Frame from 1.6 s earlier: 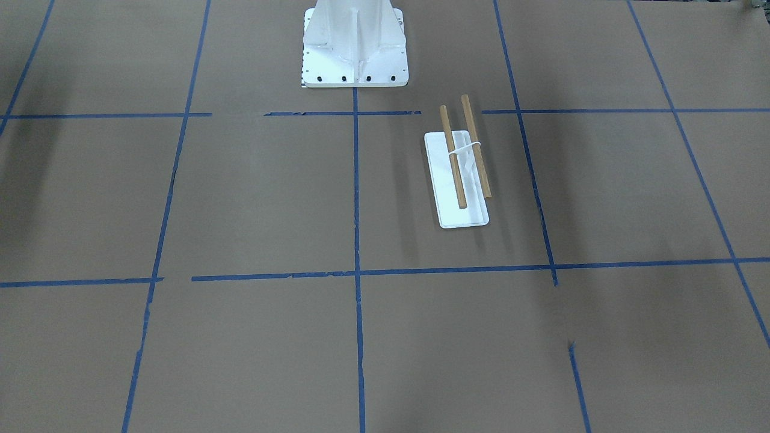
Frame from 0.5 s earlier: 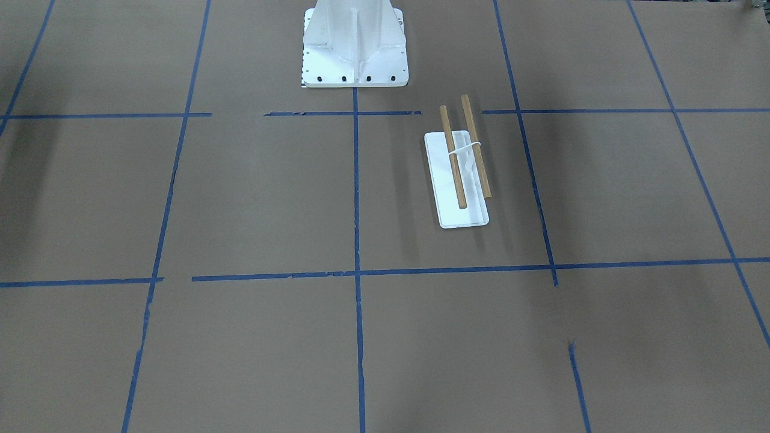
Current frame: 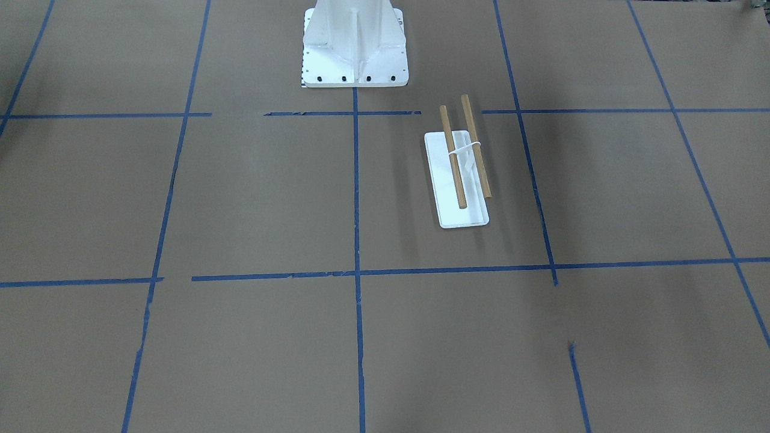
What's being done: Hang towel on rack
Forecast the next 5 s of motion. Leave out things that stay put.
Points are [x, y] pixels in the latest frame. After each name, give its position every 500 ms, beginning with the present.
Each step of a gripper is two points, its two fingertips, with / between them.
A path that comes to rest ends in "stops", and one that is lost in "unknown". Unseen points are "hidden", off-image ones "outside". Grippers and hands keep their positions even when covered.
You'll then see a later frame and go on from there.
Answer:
purple towel: hidden hidden hidden hidden hidden hidden hidden hidden [23, 268] [163, 231] [269, 193]
robot's left gripper: outside outside outside outside outside outside outside outside outside outside/[721, 216] [631, 250]/[586, 235]
robot's right gripper: outside outside outside outside outside outside outside outside outside [157, 219]/[151, 222] [275, 166]/[271, 169]

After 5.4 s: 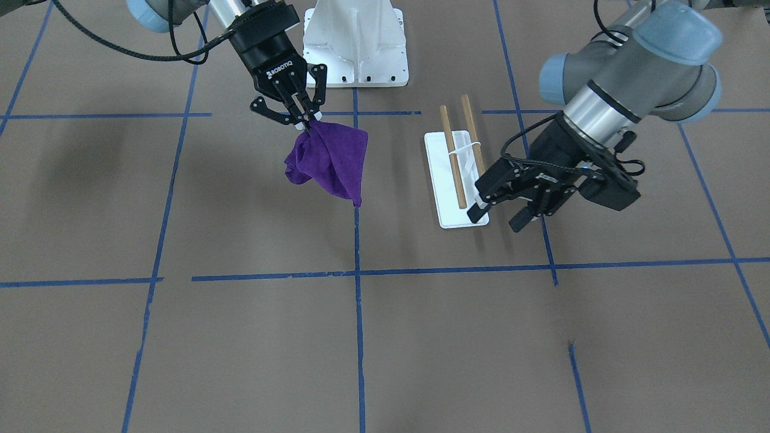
purple towel: [330, 159] [335, 153] [339, 147] [343, 143] [342, 141] [344, 143] [368, 181] [372, 191] [366, 170] [378, 148] [397, 138]
robot's left gripper: [512, 228]/[473, 219] [424, 191]/[387, 186] [388, 183]/[352, 180] [377, 177]/[344, 174] [358, 173]/[354, 173] [356, 169]/[355, 169] [357, 167]/[356, 167] [355, 155]/[354, 155] [360, 141]/[359, 141] [376, 112]/[375, 111] [396, 85]/[394, 85]
robot's right gripper: [322, 139]/[318, 142] [337, 127]/[333, 130] [339, 125]/[335, 127] [340, 124]/[336, 126] [339, 124]/[335, 126] [341, 115]/[332, 120] [315, 90]/[276, 112] [220, 78]/[171, 100] [90, 95]/[30, 109] outside outside

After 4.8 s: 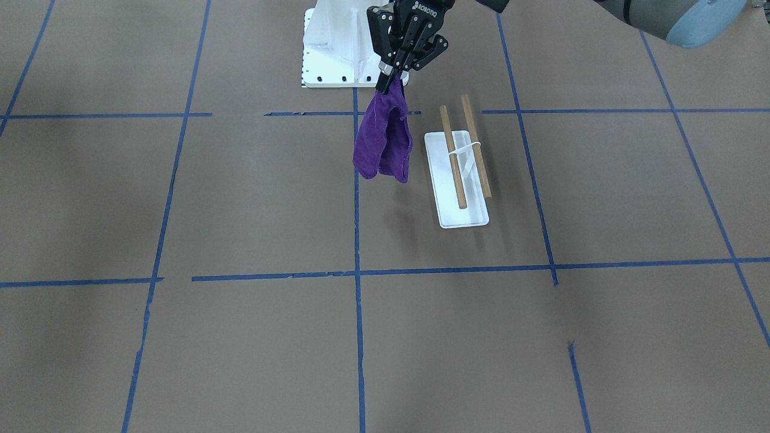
purple towel: [384, 137] [412, 138] [439, 139] [467, 140] [463, 143] [460, 147] stops
robot's left gripper: [383, 96]/[382, 95] [413, 90]/[412, 90] [465, 110]/[464, 110] [514, 115]/[513, 116] [537, 132]/[536, 133] [548, 142]/[547, 142] [566, 133]/[530, 147] [582, 134]/[535, 144] [631, 156]/[578, 157] [730, 197]/[671, 188] outside

